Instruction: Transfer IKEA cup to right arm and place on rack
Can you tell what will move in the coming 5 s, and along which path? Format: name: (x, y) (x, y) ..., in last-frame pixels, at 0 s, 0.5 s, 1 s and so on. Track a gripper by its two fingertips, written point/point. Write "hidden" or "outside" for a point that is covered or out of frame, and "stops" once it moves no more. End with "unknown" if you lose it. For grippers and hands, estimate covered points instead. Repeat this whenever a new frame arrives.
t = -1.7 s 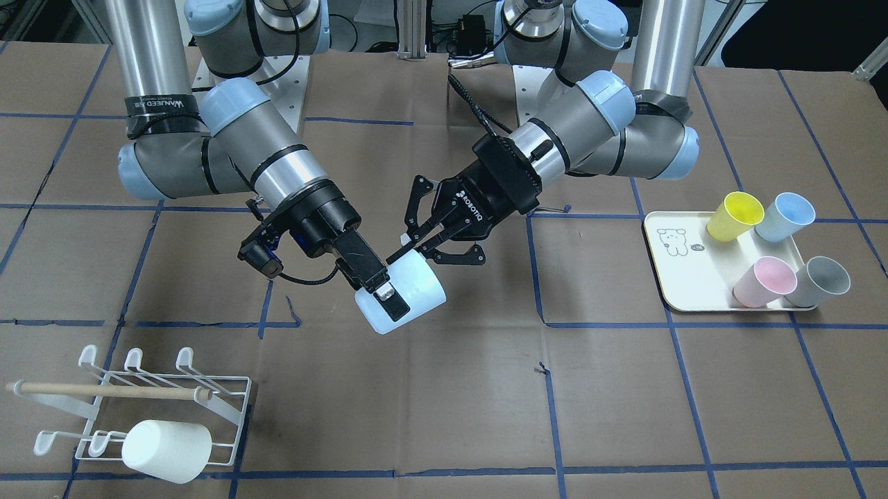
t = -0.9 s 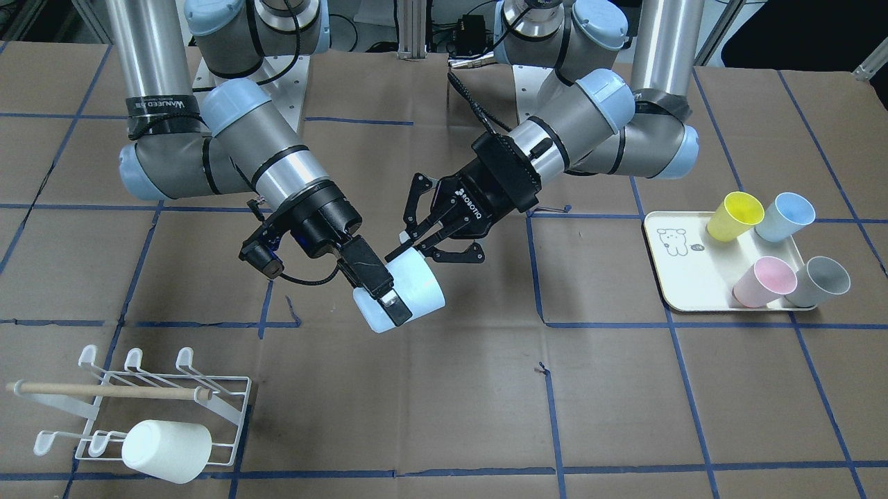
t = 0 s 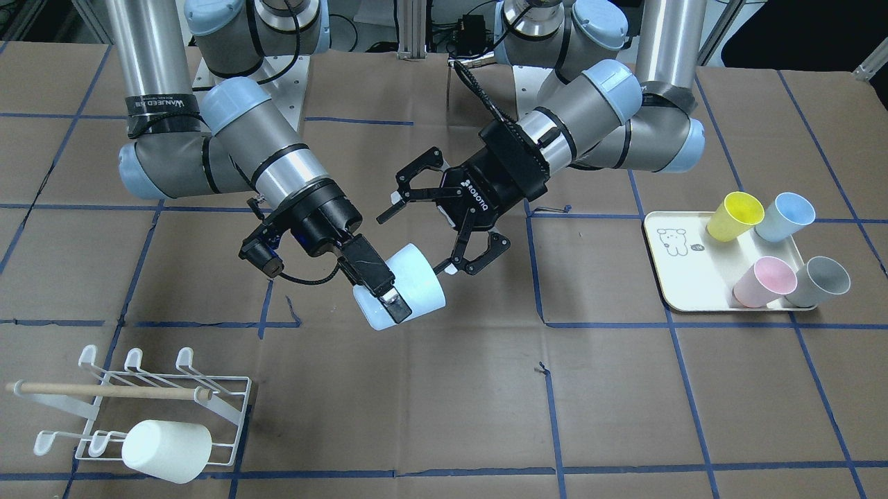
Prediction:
light blue cup: (398, 287) (345, 311) (292, 336) (230, 362) (106, 399) (72, 422) (37, 444) (29, 451) (38, 448) (49, 446) (60, 445)
robot's left gripper: (419, 279)/(380, 228) (482, 294)/(433, 240) (557, 328)/(504, 285) (615, 359)/(558, 344) (613, 307)/(551, 307) (640, 221)/(574, 219) (642, 205)/(576, 202) stops
robot's right gripper: (407, 320)/(402, 322) (406, 321)/(401, 323) (360, 346)/(352, 352) (265, 379)/(234, 396) (122, 426)/(61, 443) (4, 492)/outside (26, 486)/outside (44, 478)/outside (55, 474)/outside (51, 470)/outside (61, 459)/outside

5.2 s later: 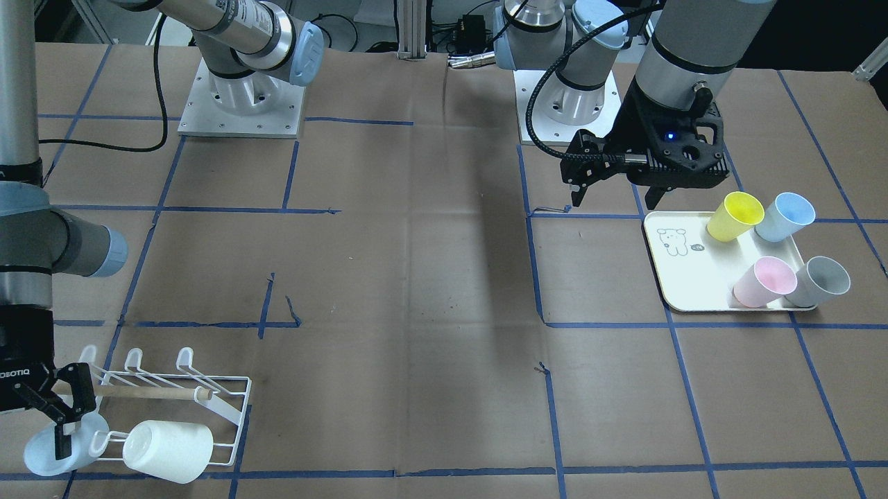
robot's right gripper: (60, 459)/outside (41, 450)/outside (31, 396)/outside (106, 327)/(29, 350) (214, 236)/(152, 254) (257, 153)/(197, 165) (235, 124)/(168, 125) (256, 134)/(189, 137) (258, 144)/(190, 148) stops

